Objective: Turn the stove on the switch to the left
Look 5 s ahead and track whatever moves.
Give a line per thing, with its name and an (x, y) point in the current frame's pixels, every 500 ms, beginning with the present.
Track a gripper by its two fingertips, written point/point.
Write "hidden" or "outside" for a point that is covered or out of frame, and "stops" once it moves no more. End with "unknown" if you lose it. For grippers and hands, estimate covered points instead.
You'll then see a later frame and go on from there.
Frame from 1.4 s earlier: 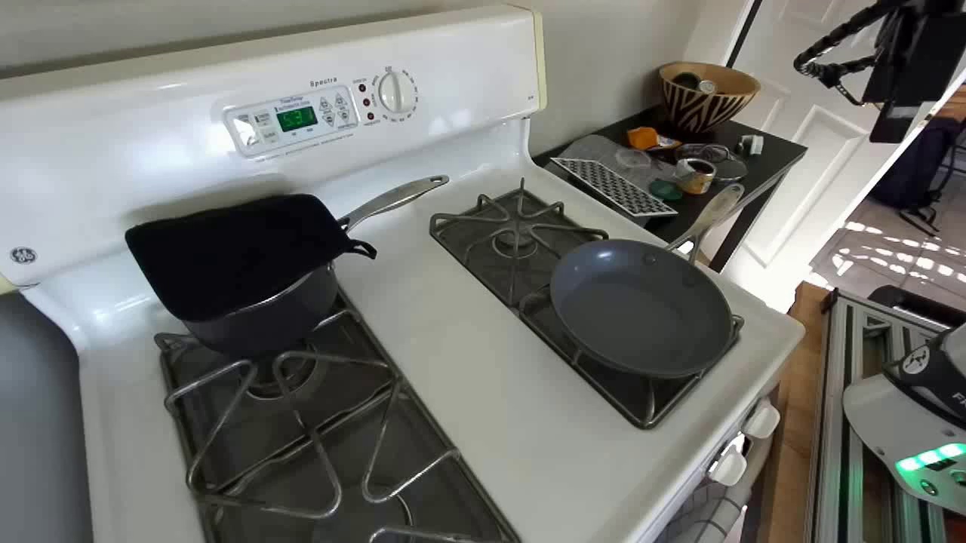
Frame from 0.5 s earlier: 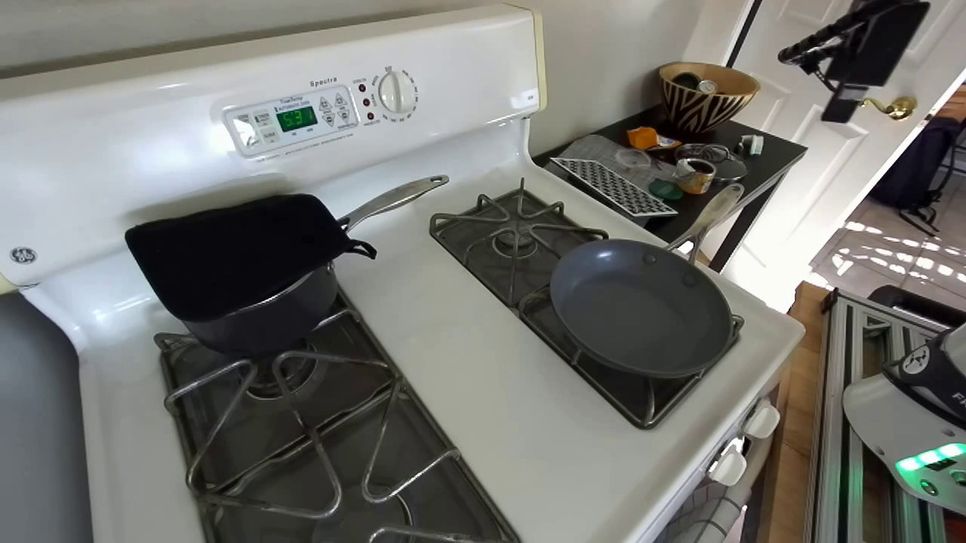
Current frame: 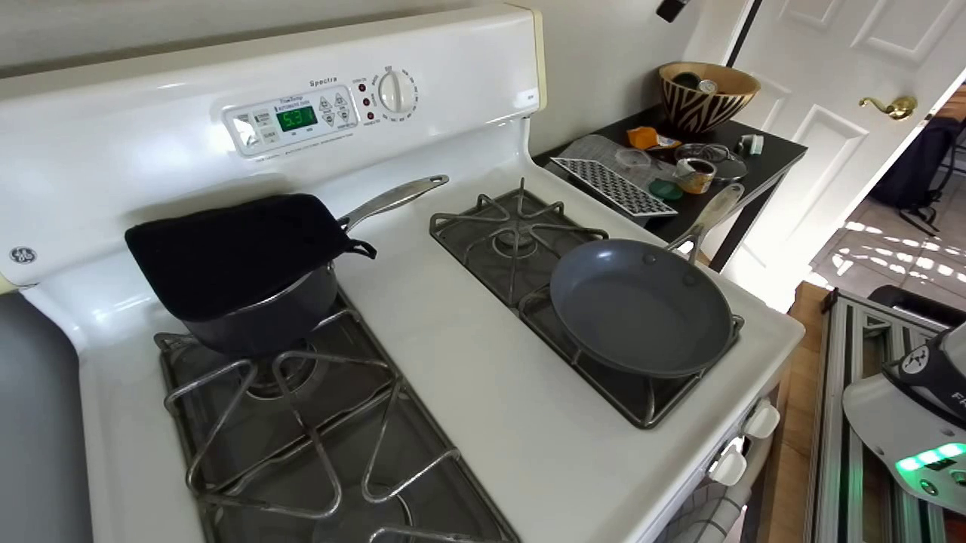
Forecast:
gripper: outside/(663, 17) outside/(573, 18) outside/(561, 20) (573, 3)/(532, 31) (533, 19)/(487, 42) (486, 50)/(438, 72) (453, 62)/(415, 79) (433, 72)/(400, 88) (418, 79)/(387, 94) stops

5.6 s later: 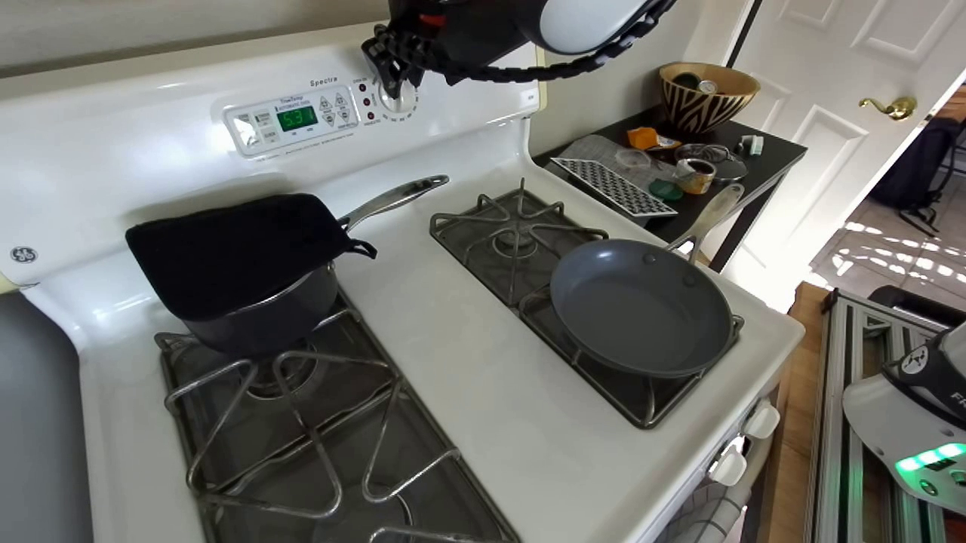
gripper: (408, 84)/(392, 93) (408, 84)/(392, 93) (407, 89)/(387, 100) (403, 93)/(399, 96) (403, 93)/(399, 95) (403, 93)/(399, 95) (406, 90)/(404, 94) (426, 96)/(422, 101) (432, 65)/(409, 96) (424, 62)/(382, 102) (417, 85)/(394, 106)

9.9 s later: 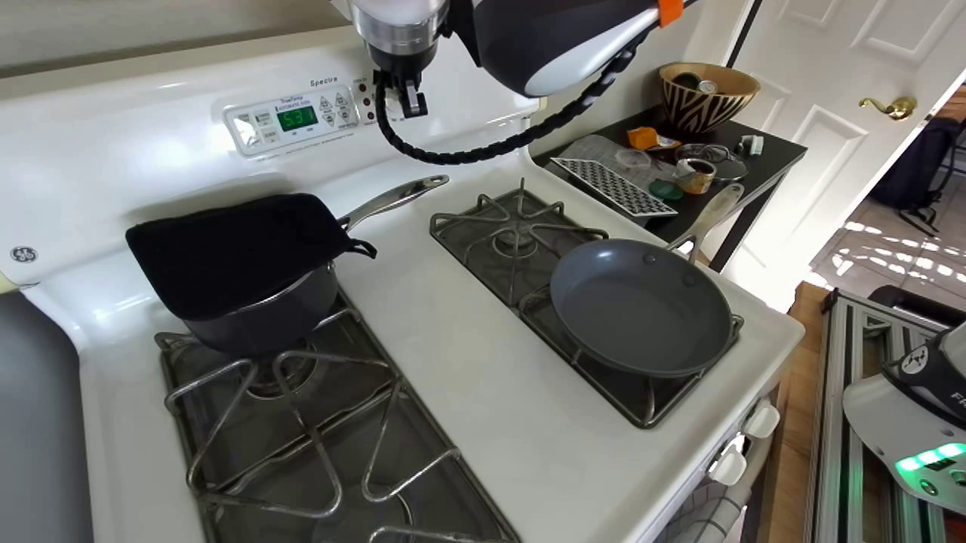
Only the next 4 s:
gripper: (403, 89)/(404, 94) (403, 89)/(404, 94) (402, 83)/(415, 122) (387, 57)/(410, 122) (383, 34)/(397, 104) outside/(396, 73) outside/(404, 63) (448, 0)/(407, 65) (467, 5)/(420, 67)

